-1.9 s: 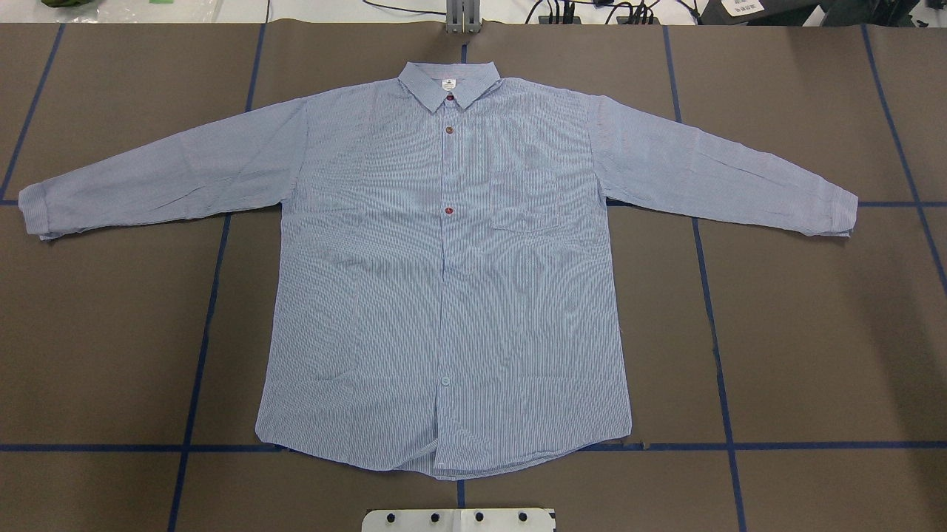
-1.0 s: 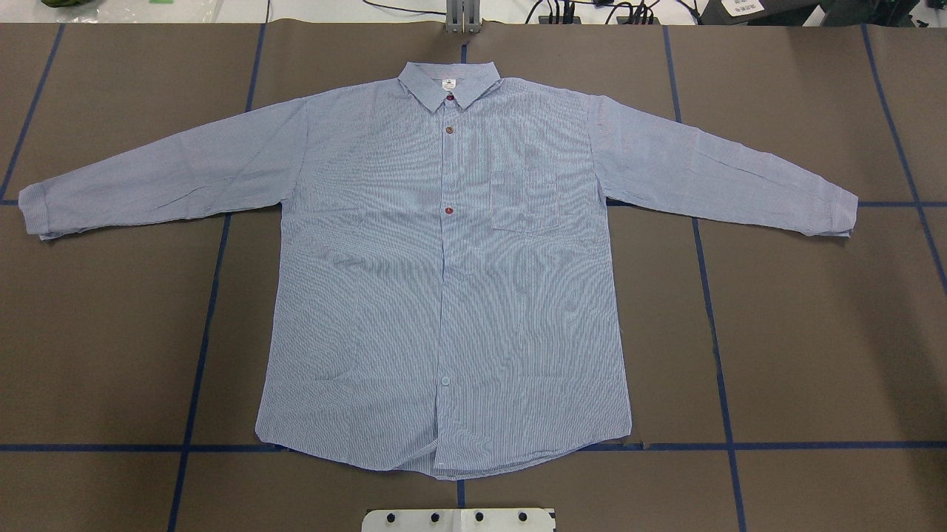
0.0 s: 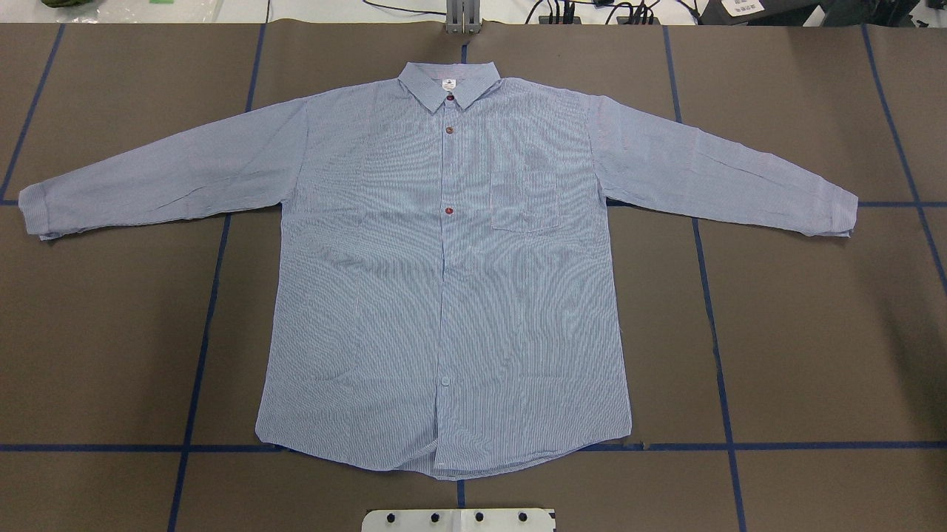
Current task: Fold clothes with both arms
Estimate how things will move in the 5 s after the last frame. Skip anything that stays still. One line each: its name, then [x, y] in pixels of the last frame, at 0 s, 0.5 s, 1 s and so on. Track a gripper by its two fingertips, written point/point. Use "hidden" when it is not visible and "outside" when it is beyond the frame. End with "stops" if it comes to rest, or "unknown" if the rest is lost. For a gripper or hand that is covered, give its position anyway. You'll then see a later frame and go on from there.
light blue striped shirt: [444, 257] [444, 257] [444, 257] [444, 257] [444, 257] [444, 257] [441, 257] [433, 259] [426, 261] stops
robot's right gripper: outside [872, 197]/[921, 203] [828, 204]/[869, 213] [832, 216]/[866, 223] [833, 219]/[856, 223] [839, 218]/[839, 218] [793, 156]/[794, 156] [653, 73]/[654, 73] [499, 76]/[499, 76] [414, 101]/[414, 101] [392, 143]/[392, 144]

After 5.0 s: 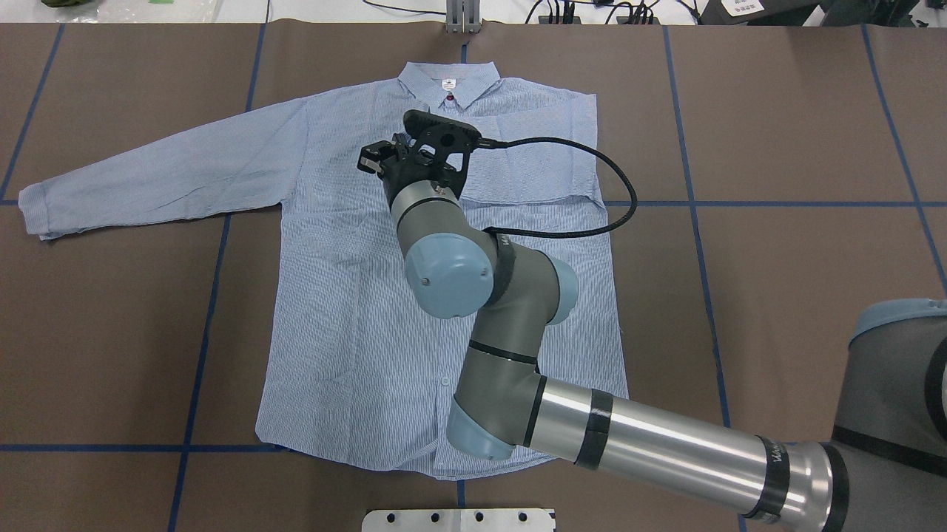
robot's left gripper: outside outside outside outside outside outside/[1, 199] outside/[33, 212] [13, 221]/[46, 226] [33, 221]/[47, 223] [50, 220]/[50, 221] [100, 183]/[100, 183]
robot's right gripper: [393, 142]/[393, 142] [349, 151]/[364, 153] [340, 120]/[398, 129] [482, 77]/[543, 82] [694, 82]/[758, 71] [849, 110]/[906, 92] [890, 115]/[944, 98] [892, 116]/[946, 99] stops

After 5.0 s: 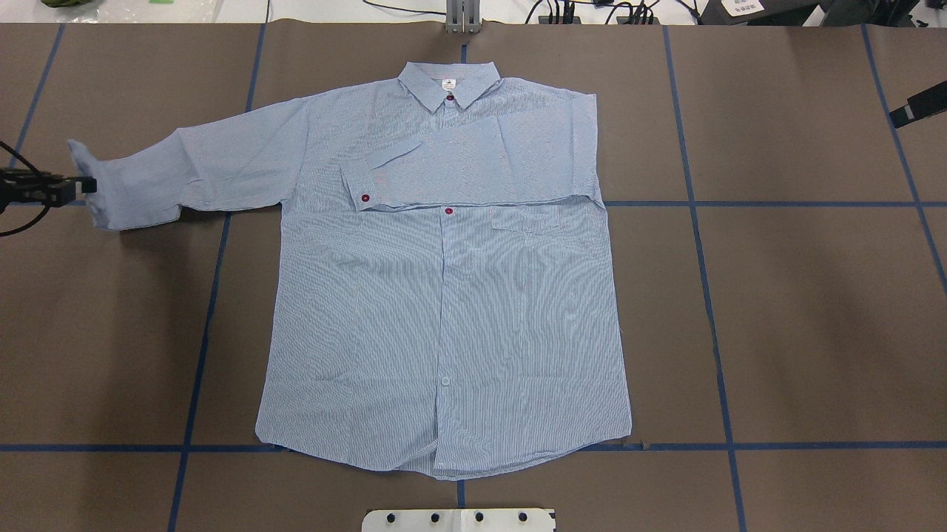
light blue striped shirt: [425, 266] [434, 268] [444, 274] stops
robot's left gripper: [96, 187]/[96, 187] [230, 141]/[230, 141] [414, 152]/[414, 152] [500, 164]/[500, 164] [522, 210]/[529, 212] [503, 226]/[550, 238] [446, 251]/[495, 270] [340, 287]/[386, 307] [246, 334]/[296, 349] [231, 380]/[285, 385] [253, 408]/[298, 408]
robot's right gripper: [895, 120]/outside [897, 124]/outside [898, 128]/outside [898, 129]/outside [898, 129]/outside [883, 125]/[940, 114] [778, 175]/[838, 170] [680, 279]/[744, 280] [656, 355]/[720, 358] [651, 366]/[715, 369] [651, 366]/[715, 368]

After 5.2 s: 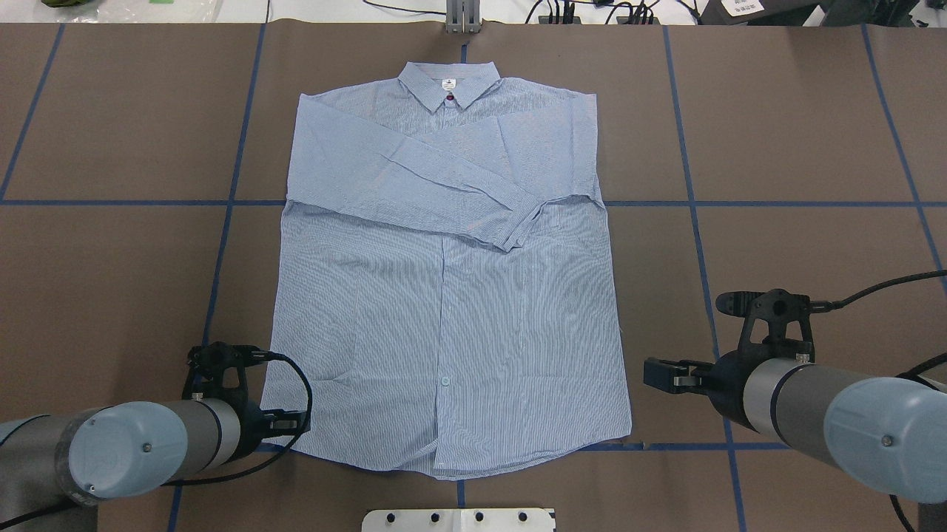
robot's left gripper: [261, 419]/[305, 419] [259, 423]/[301, 423] [258, 424]/[298, 424] [266, 424]/[289, 424] [262, 425]/[262, 425] [259, 427]/[260, 427] [262, 432]/[262, 432] stops
robot's right gripper: [651, 366]/[715, 368] [651, 366]/[715, 369] [651, 366]/[715, 368] [650, 367]/[714, 369] [649, 372]/[713, 373] [636, 388]/[698, 397] [634, 396]/[687, 406] [618, 411]/[648, 419] [618, 417]/[641, 423] [622, 424]/[645, 430] [627, 432]/[630, 432]

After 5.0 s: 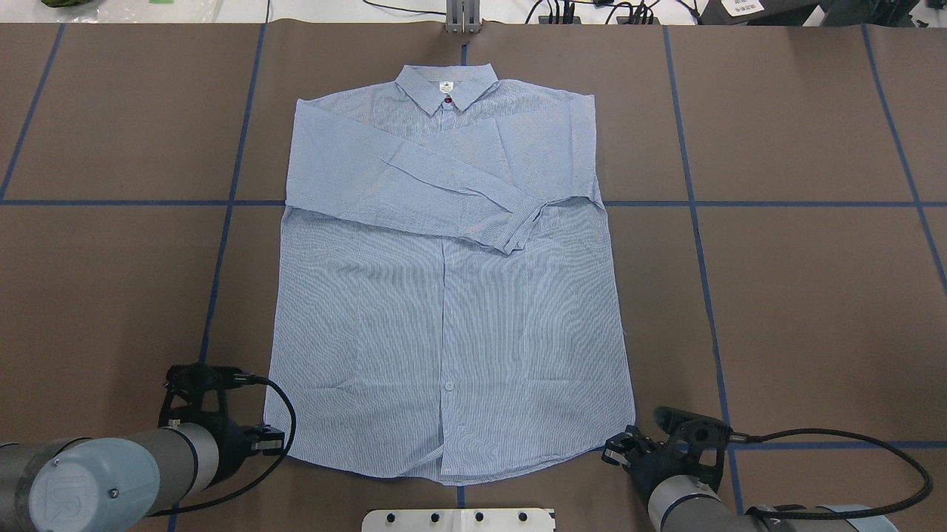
light blue striped shirt: [447, 281] [454, 300] [461, 319] [469, 338] [467, 284] [469, 234] stops
robot's left gripper: [268, 431]/[269, 431] [275, 431]/[275, 431] [266, 452]/[266, 452] [258, 437]/[258, 437] [280, 320]/[281, 320] [278, 210]/[278, 210] [301, 180]/[301, 180] [311, 178]/[311, 178] [315, 163]/[316, 163] [310, 151]/[310, 151] [299, 146]/[320, 154]
robot's right gripper: [626, 431]/[631, 432] [630, 427]/[630, 427] [681, 446]/[682, 446] [698, 409]/[699, 410] [669, 285]/[670, 286] [672, 191]/[673, 191] [628, 152]/[629, 152] [631, 152]/[631, 152] [632, 150]/[632, 150] [630, 141]/[630, 141] [612, 138]/[628, 139]

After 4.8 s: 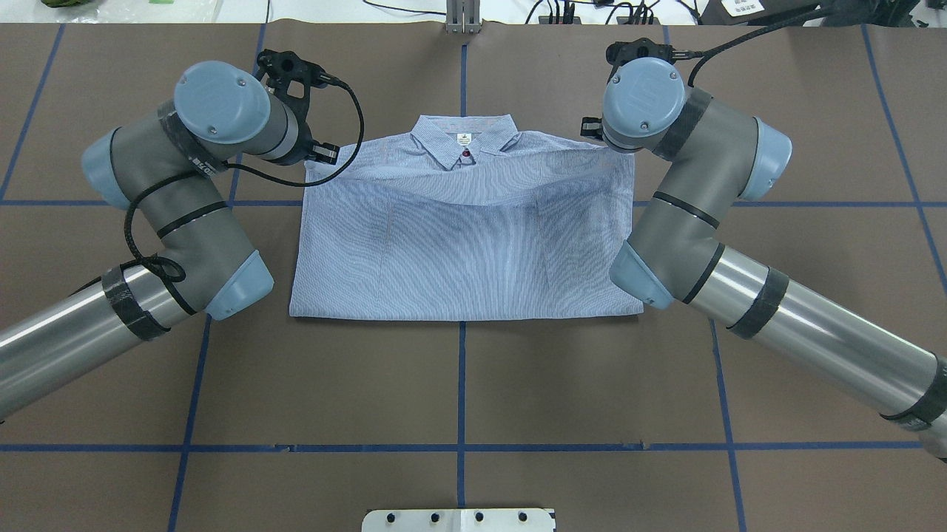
light blue striped shirt: [466, 228] [466, 228] [466, 228] [466, 228] [466, 228] [466, 228] [466, 228] [462, 227] [418, 225] [385, 209] [377, 197]
robot's left gripper: [309, 152]/[315, 154] [268, 123]/[316, 144] [258, 147]/[307, 169] [262, 230]/[308, 245] [276, 295]/[316, 305] [291, 312]/[317, 318] [302, 314]/[310, 316] [288, 307]/[288, 307] [221, 227]/[221, 227] [224, 119]/[224, 119] [233, 81]/[239, 83]
robot's right gripper: [619, 139]/[623, 139] [607, 127]/[651, 129] [614, 124]/[670, 128] [618, 124]/[674, 128] [618, 123]/[674, 127] [617, 122]/[673, 126] [617, 122]/[673, 126] [609, 129]/[665, 132] [581, 146]/[638, 151] [544, 165]/[601, 173] [509, 186]/[567, 196]

